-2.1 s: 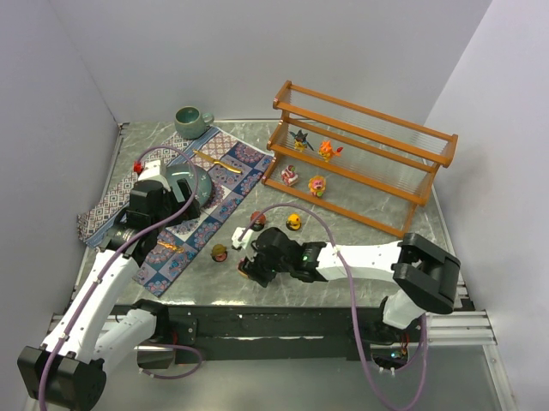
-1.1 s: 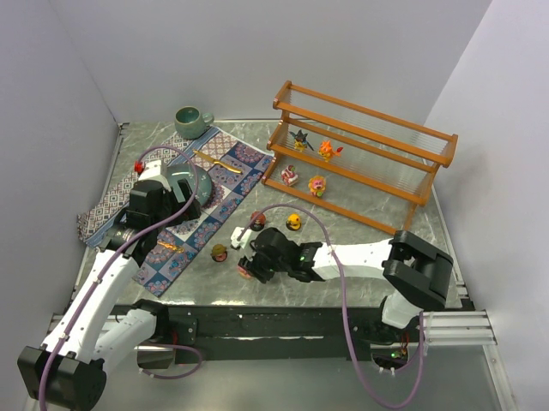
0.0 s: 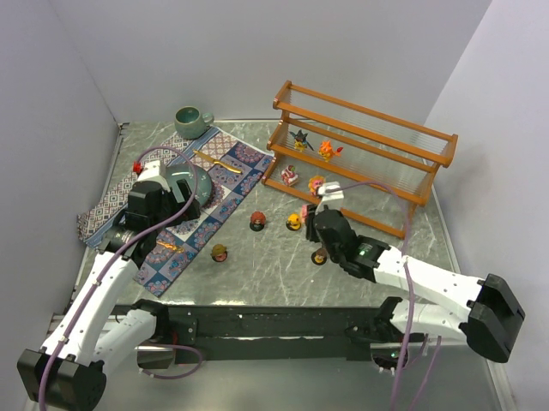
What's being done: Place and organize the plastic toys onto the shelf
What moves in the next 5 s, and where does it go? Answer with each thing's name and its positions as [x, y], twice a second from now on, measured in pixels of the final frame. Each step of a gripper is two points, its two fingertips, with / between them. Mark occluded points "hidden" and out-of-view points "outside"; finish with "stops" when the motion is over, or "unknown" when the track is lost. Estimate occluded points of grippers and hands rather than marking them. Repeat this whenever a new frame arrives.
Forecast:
pink strawberry cake toy: [308, 214] hidden hidden hidden hidden hidden hidden hidden [347, 199] stops
right gripper: [308, 220]/[312, 206] [327, 216]/[334, 204] [331, 210]/[341, 200] [335, 204]/[349, 197] [337, 203]/[351, 196] [336, 202]/[352, 196] [331, 202]/[353, 199] [325, 210]/[346, 212] [320, 244]/[339, 248] [317, 256]/[335, 260] [315, 260]/[332, 264]

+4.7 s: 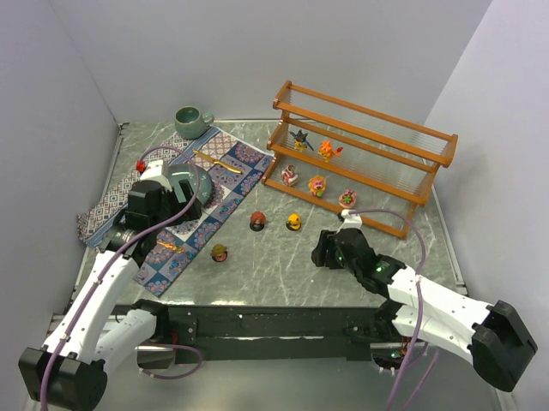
brown-haired princess figurine: hidden hidden [318, 255] [318, 251] [319, 214] [326, 157] [332, 118] [330, 102] [325, 99] stops
right gripper: [316, 260]/[334, 264] [315, 260]/[331, 264] [315, 260]/[328, 261] [316, 257]/[327, 256] [318, 222]/[328, 218] [325, 165]/[334, 160] [330, 125]/[339, 120] [328, 107]/[338, 103] [323, 103]/[333, 100] [320, 103]/[330, 101] [317, 102]/[332, 102]

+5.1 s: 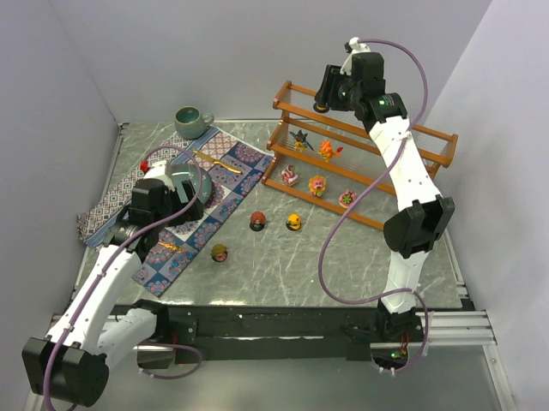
yellow-haired princess figurine: [293, 222] [293, 222] [293, 222] [293, 222] hidden [293, 222] [293, 221] [296, 187] [330, 141] [345, 122] [346, 111]
right gripper: [317, 102]/[333, 103] [319, 115]/[338, 117] [324, 179]/[345, 181] [294, 236]/[308, 233] [291, 233]/[301, 224] [292, 230]/[298, 218] [292, 229]/[297, 217] [297, 196]/[300, 182] [330, 152]/[335, 139] [343, 130]/[350, 120] [344, 117]/[352, 109]

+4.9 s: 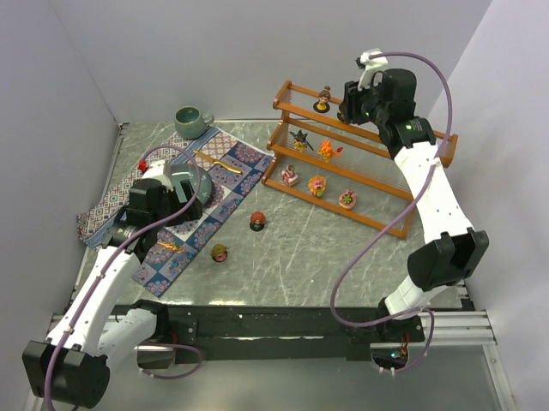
right gripper: [344, 117]/[352, 110] [343, 116]/[352, 109] [343, 115]/[352, 109] [339, 115]/[355, 113] [333, 150]/[355, 151] [293, 216]/[313, 212] [273, 229]/[285, 218] [261, 230]/[269, 216] [259, 228]/[264, 213] stops

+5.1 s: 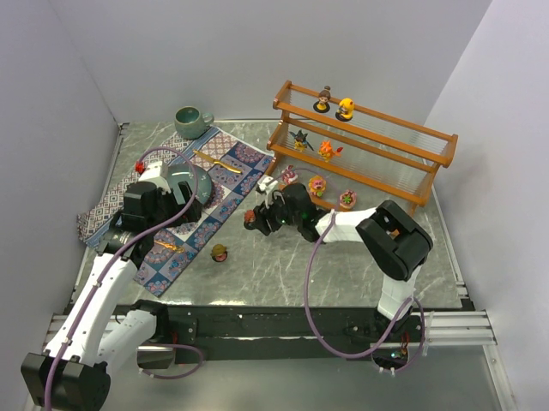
red-haired princess figurine: [251, 219] [251, 220] [250, 221] [250, 223] [250, 224] [249, 225] [256, 218] [268, 205] [317, 160] [356, 125] [371, 122]
left gripper: [184, 182]/[174, 190] [184, 182]/[174, 190] [184, 182]/[174, 190] [184, 182]/[174, 190] [184, 182]/[174, 190] [184, 182]/[174, 190] [184, 182]/[174, 190] [183, 182]/[173, 190] [187, 184]/[176, 191] [195, 186]/[183, 193] [200, 186]/[188, 192]
right gripper: [259, 229]/[259, 212] [256, 224]/[255, 208] [256, 229]/[250, 212] [256, 229]/[251, 213] [256, 229]/[253, 215] [256, 229]/[253, 217] [263, 222]/[260, 209] [275, 210]/[272, 196] [324, 168]/[323, 152] [362, 132]/[363, 116] [375, 126]/[376, 114]

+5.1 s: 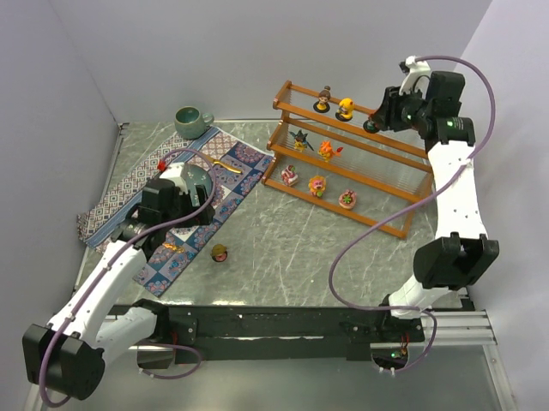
left gripper: [201, 186]/[189, 192] [199, 184]/[187, 190] [199, 184]/[187, 190] [199, 184]/[187, 190] [196, 184]/[184, 190] [188, 184]/[177, 192] [178, 185]/[167, 193] stops
right gripper: [377, 124]/[379, 113] [376, 119]/[377, 108] [375, 119]/[376, 108] [371, 121]/[381, 112] [355, 144]/[376, 139] [323, 197]/[346, 193] [272, 243]/[286, 230] [242, 256]/[249, 241] [226, 259]/[227, 242] [225, 260]/[222, 244] [223, 257]/[220, 245]

